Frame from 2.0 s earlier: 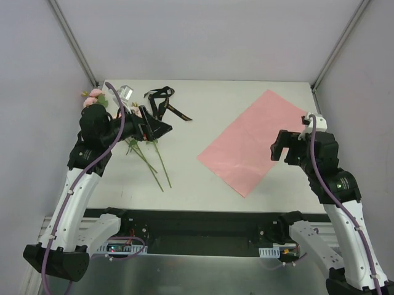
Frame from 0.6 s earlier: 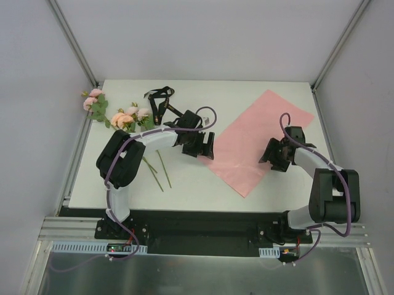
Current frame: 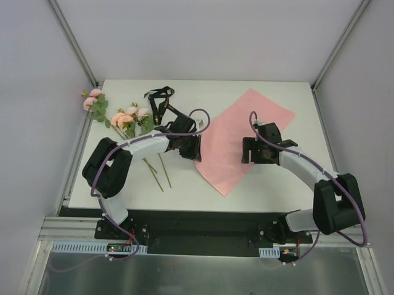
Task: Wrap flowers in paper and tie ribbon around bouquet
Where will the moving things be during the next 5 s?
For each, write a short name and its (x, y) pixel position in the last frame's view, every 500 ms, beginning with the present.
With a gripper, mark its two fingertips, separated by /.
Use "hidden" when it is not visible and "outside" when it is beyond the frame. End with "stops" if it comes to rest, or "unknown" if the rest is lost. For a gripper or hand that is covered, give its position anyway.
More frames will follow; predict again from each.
pink wrapping paper: (242, 140) (243, 142) (239, 141) (236, 140) (232, 139) (231, 139) (230, 139) (232, 141) (232, 142) (232, 143) (233, 146)
robot's left gripper: (200, 160)/(201, 160) (201, 158)/(202, 158) (202, 159)/(203, 159) (178, 153)/(192, 152) (188, 154)/(194, 150) (191, 151)/(195, 148) (194, 149)/(194, 149) (198, 153)/(198, 153) (199, 153)/(199, 153) (199, 154)/(199, 154) (191, 156)/(191, 156)
robot's right gripper: (242, 161)/(259, 161) (211, 181)/(225, 167) (205, 177)/(211, 170) (213, 174)/(213, 174) (210, 176)/(210, 176) (209, 177)/(209, 177) (209, 178)/(210, 177) (202, 176)/(214, 165) (200, 162)/(209, 156) (202, 157)/(204, 155) (259, 150)/(259, 150)

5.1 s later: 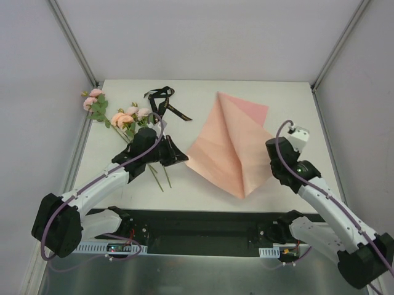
pink wrapping paper: (233, 146) (240, 138) (241, 136) (244, 138) (248, 137) (251, 137) (252, 138) (252, 138) (252, 138) (253, 141) (253, 143)
robot's left gripper: (188, 158)/(188, 158) (181, 167)/(181, 167) (185, 172)/(185, 172) (202, 184)/(202, 184) (218, 189)/(218, 189) (212, 180)/(222, 182) (189, 123)/(191, 122) (181, 101)/(181, 101) (163, 107)/(163, 107) (161, 102)/(164, 100) (142, 138)/(156, 131)
robot's right gripper: (282, 157)/(282, 157) (297, 179)/(297, 179) (300, 179)/(300, 179) (306, 176)/(306, 176) (313, 155)/(313, 155) (304, 140)/(323, 149) (222, 157)/(230, 156) (214, 176)/(219, 174) (216, 184)/(221, 182) (222, 194)/(228, 192) (189, 164)/(201, 159)

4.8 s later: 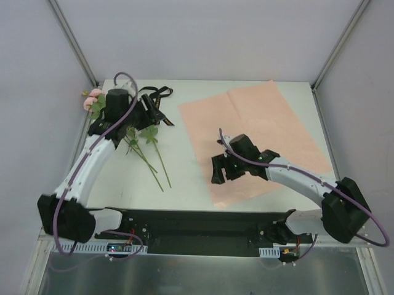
pale blush flower stem: (149, 137) (149, 137) (149, 137) (147, 138) (164, 117) (244, 115) (262, 116) (262, 118) (261, 120) (268, 115) (265, 121)
robot's left gripper: (155, 120)/(164, 116) (139, 157)/(155, 155) (145, 171)/(159, 168) (142, 171)/(157, 168) (144, 171)/(159, 167) (195, 183)/(203, 184) (215, 183)/(216, 183) (217, 184)/(217, 184) (217, 189)/(217, 189) (219, 191)/(219, 191) (223, 199)/(223, 199)
robot's right gripper: (212, 181)/(225, 176) (161, 161)/(172, 157) (153, 158)/(160, 155) (159, 153)/(159, 153) (165, 126)/(165, 126) (250, 127)/(250, 127) (250, 133)/(250, 133) (247, 135)/(247, 135) (257, 133)/(257, 133) (264, 129)/(264, 129) (259, 138)/(259, 138)

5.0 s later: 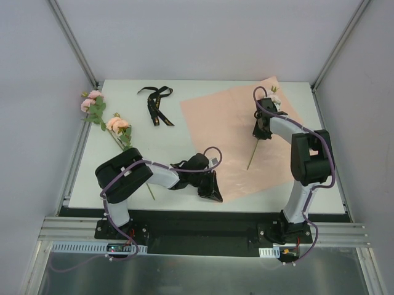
peach flower stem: (129, 149) (129, 149) (129, 149) (129, 149) (129, 149) (130, 148) (151, 129) (178, 132) (187, 134) (236, 114) (257, 115)
robot's left gripper: (223, 199)/(223, 199) (221, 196)/(225, 195) (159, 157)/(174, 153) (129, 168)/(137, 162) (133, 159)/(138, 156) (136, 158)/(136, 158) (151, 141)/(151, 141) (185, 153)/(185, 153) (189, 154)/(189, 154) (171, 158)/(183, 161) (171, 168)/(183, 172)
robot's right gripper: (259, 138)/(259, 138) (257, 138)/(267, 140) (211, 138)/(226, 137) (185, 158)/(199, 154) (194, 160)/(208, 155) (203, 159)/(216, 155) (202, 161)/(216, 156) (185, 161)/(193, 158) (185, 167)/(185, 167) (233, 137)/(233, 137) (251, 132)/(251, 132)

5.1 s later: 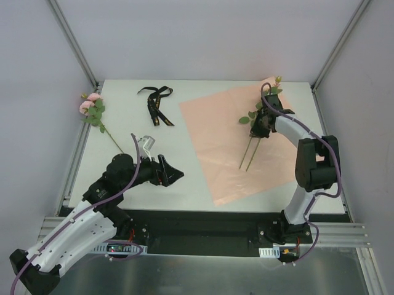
pink flower stem: (106, 130) (106, 130) (106, 130) (106, 130) (106, 130) (106, 130) (107, 129) (119, 126) (213, 137) (228, 147) (232, 142)
robot's left gripper: (172, 169)/(183, 172) (173, 172)/(184, 175) (173, 170)/(184, 173) (164, 165)/(180, 165) (125, 163)/(142, 149) (121, 167)/(133, 155) (125, 159)/(128, 156) (137, 142)/(137, 142) (188, 164)/(188, 164) (196, 165)/(196, 165) (195, 168)/(195, 168)
robot's right gripper: (252, 135)/(252, 135) (253, 136)/(253, 136) (251, 135)/(252, 136) (248, 133)/(255, 135) (229, 133)/(239, 134) (233, 148)/(243, 147) (235, 155)/(245, 155) (228, 156)/(241, 156) (215, 139)/(225, 142) (215, 144)/(223, 151) (221, 150)/(229, 160)

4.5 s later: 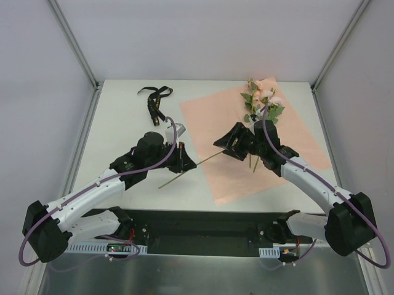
pink wrapping paper: (253, 140) (253, 140) (253, 140) (253, 140) (253, 140) (252, 144) (249, 151) (247, 156) stops
pale blush flower stem: (268, 122) (268, 122) (268, 122) (268, 122) (268, 122) (267, 126) (264, 135) (262, 141) (262, 141) stops
peach flower stem: (252, 115) (252, 115) (252, 115) (252, 115) (252, 115) (252, 118) (248, 127) (246, 132) (248, 133) (249, 134) (250, 135)
pink flower stem: (228, 147) (232, 142) (236, 136) (242, 123) (250, 97) (251, 99) (244, 107) (240, 114) stops
robot's left gripper: (196, 165)/(196, 165) (195, 168)/(195, 168) (193, 170)/(193, 170) (195, 168)/(202, 171) (214, 164)/(219, 164) (217, 175)/(217, 175) (212, 188)/(212, 188) (212, 192)/(212, 192) (212, 191)/(212, 191) (211, 192)/(211, 192) (214, 182)/(216, 182)
robot's right gripper: (214, 144)/(223, 151) (221, 150)/(229, 160) (213, 151)/(213, 151) (240, 117)/(240, 117) (244, 102)/(244, 102) (244, 104)/(244, 104) (237, 116)/(237, 116) (237, 118)/(237, 118) (238, 122)/(242, 123) (234, 121)/(244, 123) (237, 114)/(252, 118)

